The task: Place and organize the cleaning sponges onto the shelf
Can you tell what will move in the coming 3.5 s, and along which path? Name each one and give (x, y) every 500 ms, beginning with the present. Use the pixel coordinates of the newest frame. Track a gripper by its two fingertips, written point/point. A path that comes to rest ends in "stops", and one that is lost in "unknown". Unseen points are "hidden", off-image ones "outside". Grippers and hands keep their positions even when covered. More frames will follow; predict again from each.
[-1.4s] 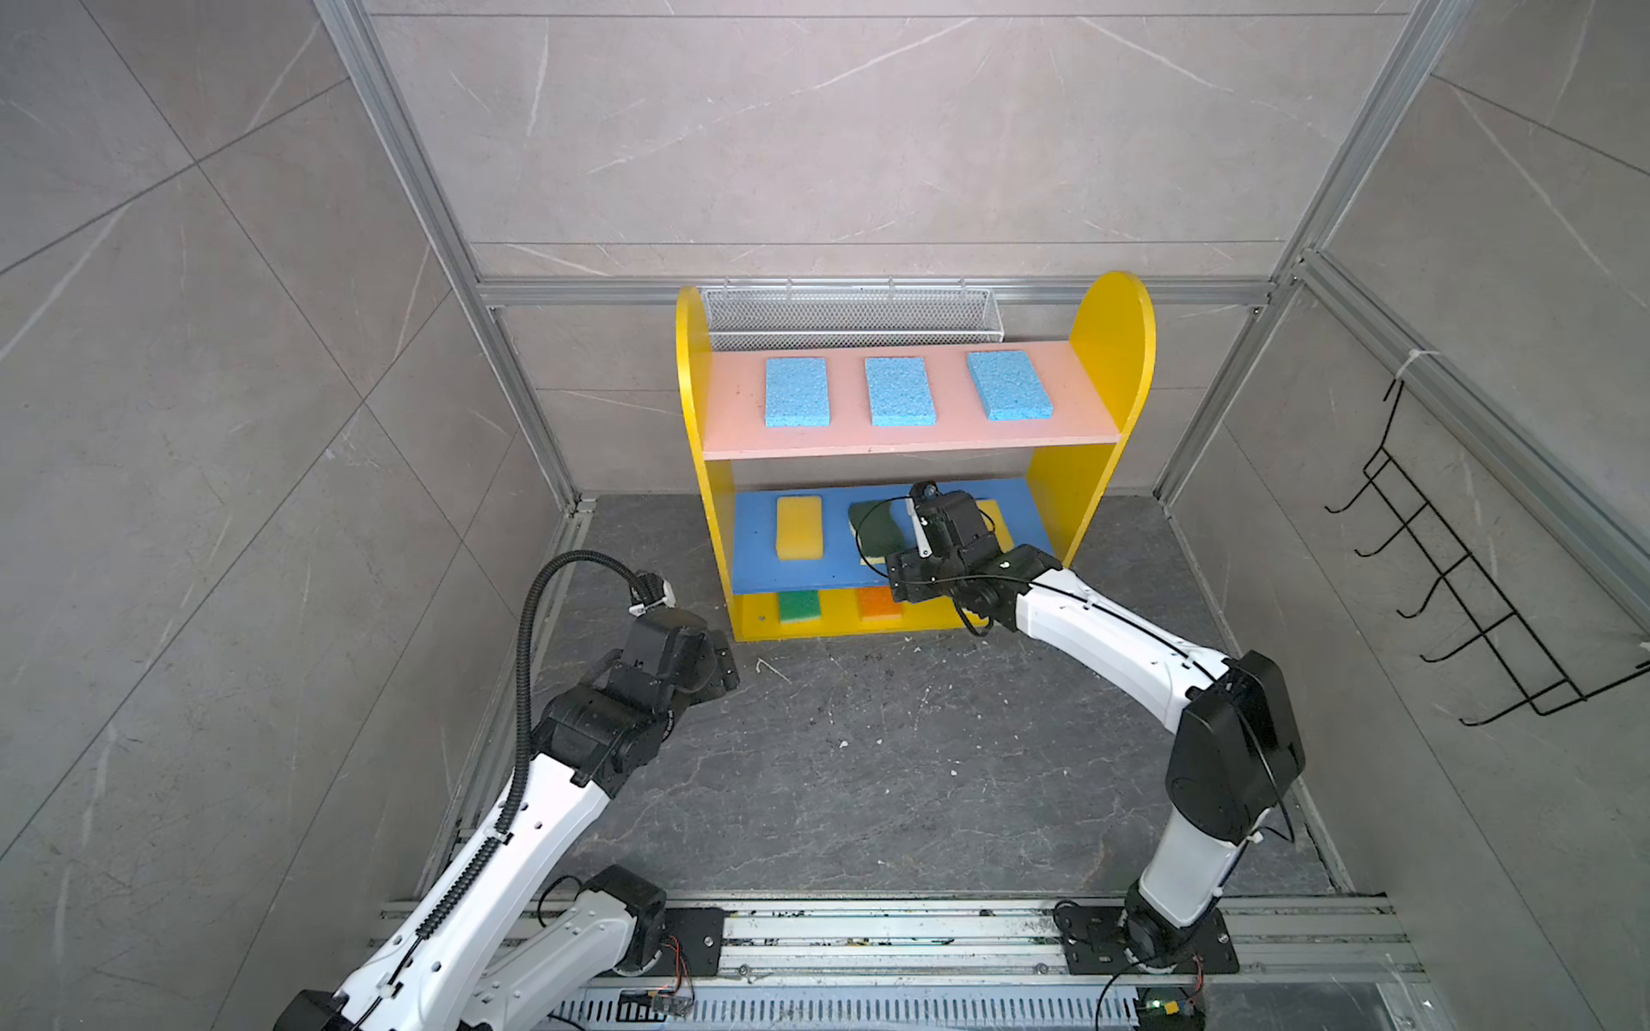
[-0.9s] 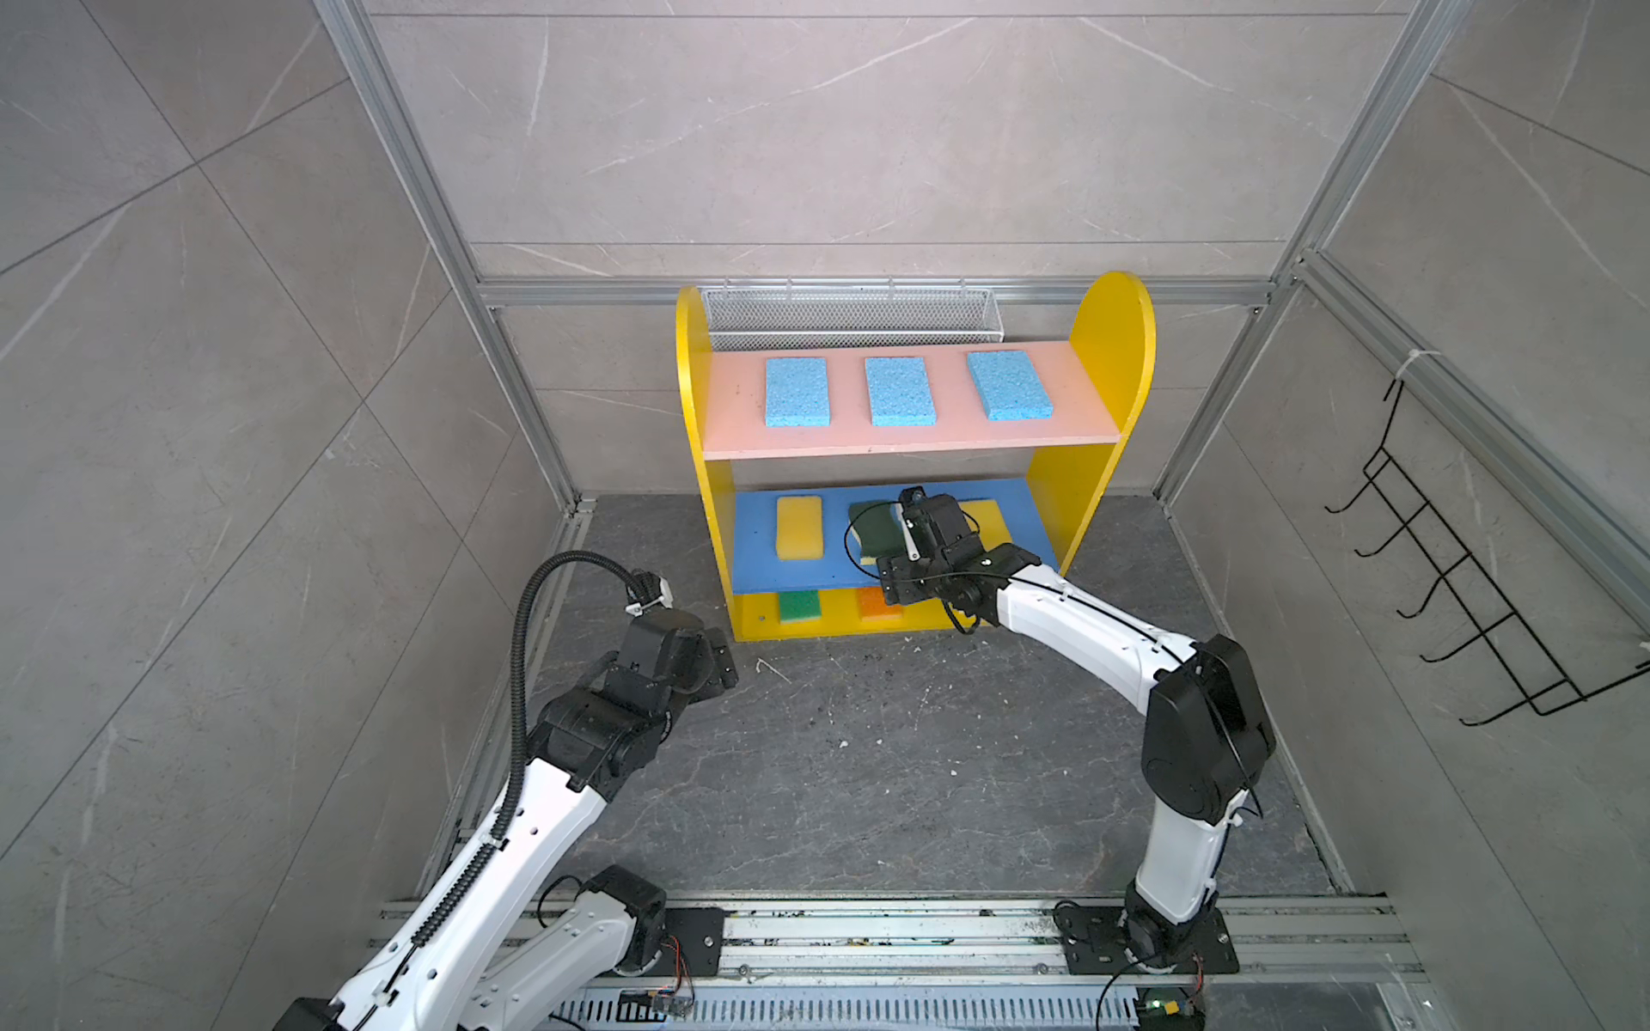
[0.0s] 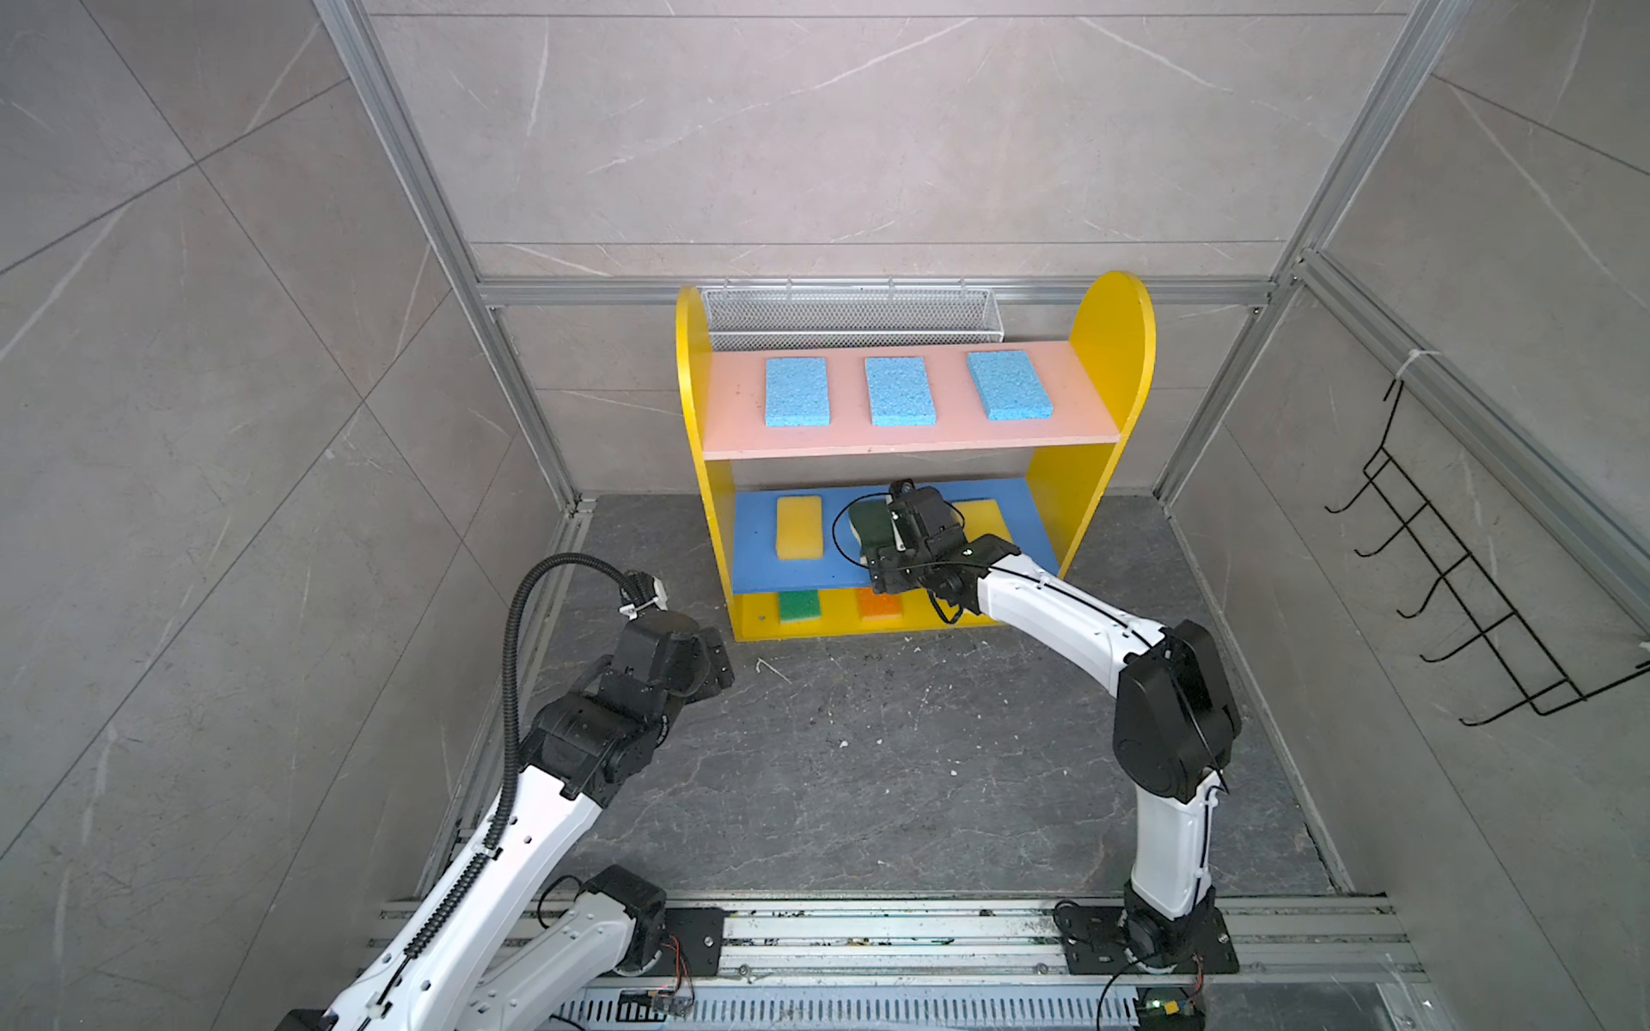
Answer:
robot's left gripper: (658, 658)/(717, 641) (656, 659)/(716, 642) (655, 659)/(715, 642) (639, 655)/(713, 642) (564, 697)/(632, 665) (562, 702)/(623, 668) (599, 671)/(660, 652) (608, 656)/(668, 642)
robot's right gripper: (873, 563)/(923, 552) (871, 560)/(921, 549) (892, 584)/(947, 572) (978, 611)/(1045, 600) (1090, 627)/(1158, 647) (1093, 628)/(1152, 650) (1053, 635)/(1114, 642) (1038, 629)/(1098, 629)

